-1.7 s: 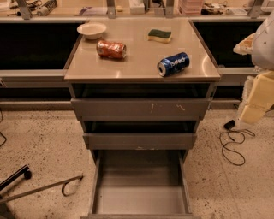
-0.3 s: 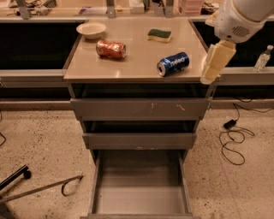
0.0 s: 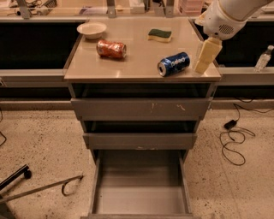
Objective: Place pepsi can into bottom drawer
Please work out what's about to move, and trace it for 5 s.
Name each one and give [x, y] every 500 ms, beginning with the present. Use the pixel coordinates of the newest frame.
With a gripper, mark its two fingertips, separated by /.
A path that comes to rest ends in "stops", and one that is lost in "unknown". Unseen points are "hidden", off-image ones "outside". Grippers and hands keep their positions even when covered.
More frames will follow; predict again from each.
blue Pepsi can: [173, 64] [173, 64] [173, 64] [173, 64] [173, 64] [173, 64] [173, 64] [173, 63] [173, 61] [167, 58] [167, 53]
robot gripper: [197, 74]/[195, 21] [191, 73]/[190, 20] [184, 73]/[184, 24] [178, 75]/[176, 29] [172, 76]/[168, 35] [171, 76]/[167, 37] [170, 77]/[166, 42] [168, 76]/[165, 47] [164, 70]/[164, 51] [157, 68]/[158, 48] [156, 62]/[156, 42]

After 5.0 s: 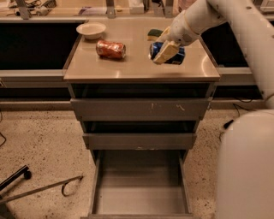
blue Pepsi can: [167, 53] [165, 56] [167, 65] [170, 77] [165, 103] [160, 112] [157, 127] [153, 146] [145, 172] [145, 171] [146, 173]
robot gripper: [156, 62]/[156, 42] [153, 65]/[155, 43] [153, 74]/[156, 50] [155, 85]/[158, 61] [150, 112]/[155, 88] [147, 121]/[150, 98] [144, 135]/[147, 113] [141, 155]/[145, 133] [134, 179]/[139, 160] [134, 177]/[139, 158] [136, 179]/[141, 161]

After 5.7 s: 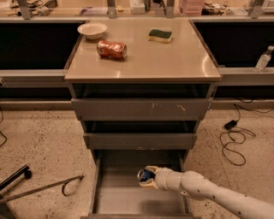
blue Pepsi can: [149, 178] [149, 182] [148, 185] [145, 184] [142, 183] [141, 183] [141, 183] [141, 183] [142, 183] [140, 183] [140, 184]
robot gripper: [140, 184]/[145, 168] [140, 187]/[144, 171] [140, 190]/[144, 175] [138, 190]/[141, 175] [135, 189]/[138, 175] [134, 189]/[138, 175] [133, 189]/[138, 175] [134, 188]/[139, 174] [134, 187]/[140, 173] [135, 196]/[144, 168] [137, 197]/[148, 165]

